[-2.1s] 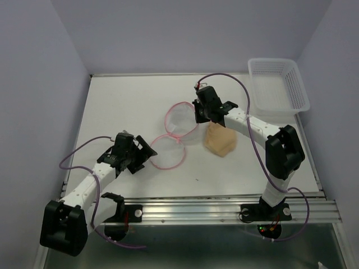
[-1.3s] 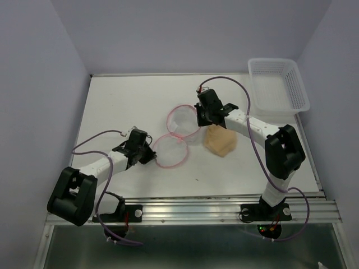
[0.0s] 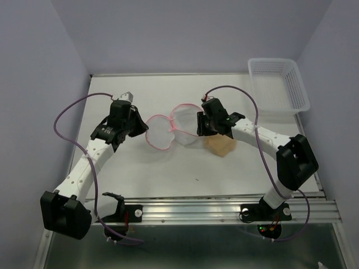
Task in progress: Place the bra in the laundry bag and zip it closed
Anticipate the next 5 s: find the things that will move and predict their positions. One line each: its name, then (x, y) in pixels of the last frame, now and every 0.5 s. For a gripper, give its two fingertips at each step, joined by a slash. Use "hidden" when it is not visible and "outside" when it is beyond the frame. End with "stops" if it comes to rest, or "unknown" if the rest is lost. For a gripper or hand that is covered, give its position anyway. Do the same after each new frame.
white mesh laundry bag with pink trim: (176, 126) (179, 125) (181, 124) (182, 124) (183, 124) (183, 124) (184, 125) (185, 126) (185, 126) (186, 125) (185, 121)
beige bra: (220, 139) (220, 139) (220, 139) (219, 139) (222, 131) (224, 117) (206, 102) (194, 114) (194, 122) (195, 124) (192, 120)
robot's left gripper: (147, 127)/(147, 127) (152, 124)/(152, 124) (154, 123)/(154, 123) (155, 123)/(155, 123) (157, 124)/(157, 124) (158, 124)/(158, 124) (159, 124)/(159, 124) (161, 124)/(161, 124) (162, 116)/(162, 116) (164, 117)/(164, 117) (165, 118)/(165, 118)
robot's right gripper: (198, 132)/(204, 131) (200, 117)/(217, 115) (231, 125)/(245, 131) (225, 133)/(236, 138) (223, 137)/(224, 137) (234, 112)/(235, 112) (208, 99)/(209, 99) (197, 112)/(198, 112) (197, 123)/(198, 123) (191, 121)/(192, 121) (186, 116)/(194, 114)

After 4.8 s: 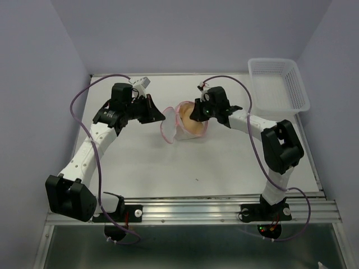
white mesh laundry bag with pink trim: (185, 122) (185, 121) (185, 122) (185, 122) (183, 122) (183, 123) (183, 123) (185, 120) (186, 106) (186, 117) (184, 120)
beige bra: (192, 120) (192, 119) (193, 119) (193, 119) (193, 119) (193, 119) (193, 119) (194, 115) (197, 104) (198, 116) (194, 121)
robot's left gripper: (165, 117)/(165, 117) (165, 118)/(165, 118) (163, 118)/(163, 118) (163, 118)/(163, 118) (162, 120)/(162, 120) (161, 121)/(161, 121) (160, 122)/(160, 122) (158, 120)/(158, 120) (156, 99)/(156, 99) (156, 107)/(156, 107) (155, 109)/(155, 109)
robot's right gripper: (189, 117)/(191, 117) (188, 113)/(200, 110) (206, 106)/(219, 105) (202, 113)/(213, 113) (201, 113)/(209, 113) (199, 108)/(207, 109) (199, 109)/(203, 110) (207, 101)/(207, 101) (214, 89)/(214, 89) (211, 112)/(211, 112) (207, 110)/(207, 110)

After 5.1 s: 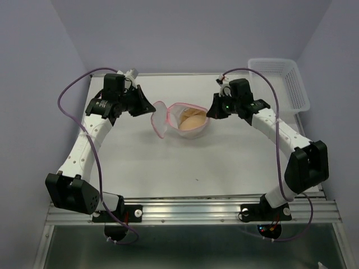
white mesh laundry bag with pink trim: (183, 120) (180, 124) (174, 124) (173, 128) (175, 130) (178, 131) (183, 130) stops
beige bra: (193, 122) (186, 128) (178, 128) (174, 132) (176, 135) (179, 135) (183, 132) stops
robot's left gripper: (155, 109)/(155, 109) (156, 111)/(156, 111) (155, 105)/(155, 105) (169, 106)/(170, 106) (175, 114)/(192, 107) (147, 110)/(163, 102) (142, 128)/(157, 119) (139, 129)/(155, 120) (132, 130)/(147, 120) stops
robot's right gripper: (206, 115)/(206, 115) (199, 126)/(199, 126) (190, 126)/(190, 126) (178, 125)/(178, 125) (185, 131)/(185, 131) (196, 123)/(196, 123) (193, 113)/(196, 112) (197, 109)/(212, 103) (183, 126)/(195, 107) (180, 154)/(185, 136) (178, 149)/(184, 132)

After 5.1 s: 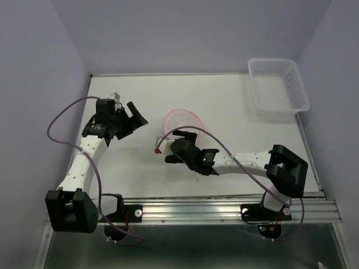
white mesh laundry bag with pink trim: (183, 130) (182, 130) (180, 131) (177, 135) (177, 135) (177, 135) (177, 134) (179, 135) (182, 136) stops
beige bra: (183, 133) (182, 133) (180, 135) (177, 140) (176, 140) (176, 140) (177, 140) (179, 140) (182, 140) stops
robot's left gripper: (132, 131)/(147, 122) (133, 131)/(148, 123) (149, 131)/(163, 128) (160, 131)/(173, 130) (163, 131)/(172, 131) (166, 127)/(172, 127) (172, 126)/(175, 126) (170, 128)/(171, 128) (169, 127)/(171, 127) (170, 130)/(172, 130) (173, 130)/(174, 130)
robot's right gripper: (179, 148)/(185, 131) (184, 138)/(185, 134) (183, 127)/(184, 126) (182, 126)/(183, 125) (182, 127)/(183, 126) (183, 127)/(183, 126) (183, 127)/(183, 127) (187, 124)/(187, 123) (194, 118)/(195, 117) (190, 129)/(198, 113) (178, 136)/(181, 118)

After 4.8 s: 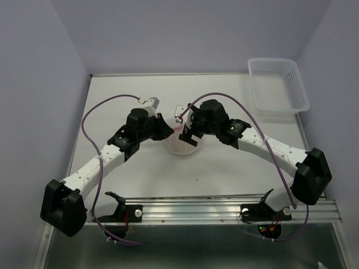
white mesh laundry bag with pink trim: (183, 136) (183, 138) (181, 139) (179, 144) (180, 142) (175, 143) (171, 145) (167, 151) (173, 156) (167, 144) (168, 141)
beige bra: (182, 141) (183, 142) (181, 143) (179, 148) (178, 146) (174, 148) (170, 149) (168, 153) (172, 159) (167, 148) (168, 144)
robot's left gripper: (172, 131)/(173, 131) (173, 131)/(175, 131) (169, 128)/(170, 127) (157, 127)/(157, 127) (166, 125)/(166, 125) (161, 129)/(162, 129) (159, 131)/(159, 131) (157, 131)/(158, 131) (156, 134)/(156, 134) (148, 128)/(148, 128) (153, 128)/(153, 128)
robot's right gripper: (181, 137)/(186, 118) (177, 131)/(177, 124) (180, 127)/(181, 127) (190, 130)/(190, 129) (180, 137)/(186, 117) (165, 138)/(175, 120) (162, 143)/(171, 128) (170, 137)/(170, 136) (178, 140)/(178, 140) (177, 148)/(185, 128) (164, 140)/(169, 118)

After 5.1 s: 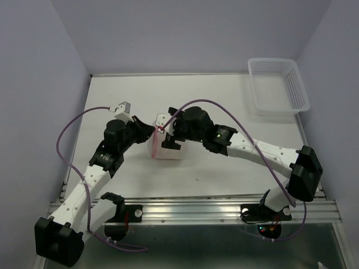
white mesh laundry bag with pink trim: (169, 141) (170, 145) (178, 147) (178, 148) (178, 150) (175, 151) (176, 148) (177, 143) (175, 103) (173, 123) (172, 123)
beige bra: (169, 144) (169, 145) (178, 147) (178, 148) (178, 150) (175, 151) (176, 148) (176, 144) (173, 107) (171, 126) (170, 126)
robot's left gripper: (154, 127)/(154, 127) (167, 127)/(168, 127) (171, 127)/(171, 127) (172, 128)/(172, 128) (174, 130)/(174, 130) (167, 131)/(167, 131) (149, 136)/(149, 136) (150, 127)/(151, 127) (154, 88)/(154, 87) (158, 119)/(161, 119) (137, 118)/(152, 114)
robot's right gripper: (163, 139)/(167, 118) (170, 136)/(174, 115) (174, 131)/(176, 122) (175, 135)/(176, 125) (175, 136)/(175, 132) (177, 131)/(177, 131) (188, 128)/(188, 128) (189, 126)/(189, 126) (188, 102)/(188, 100) (188, 138)/(194, 121) (186, 115)/(203, 101)

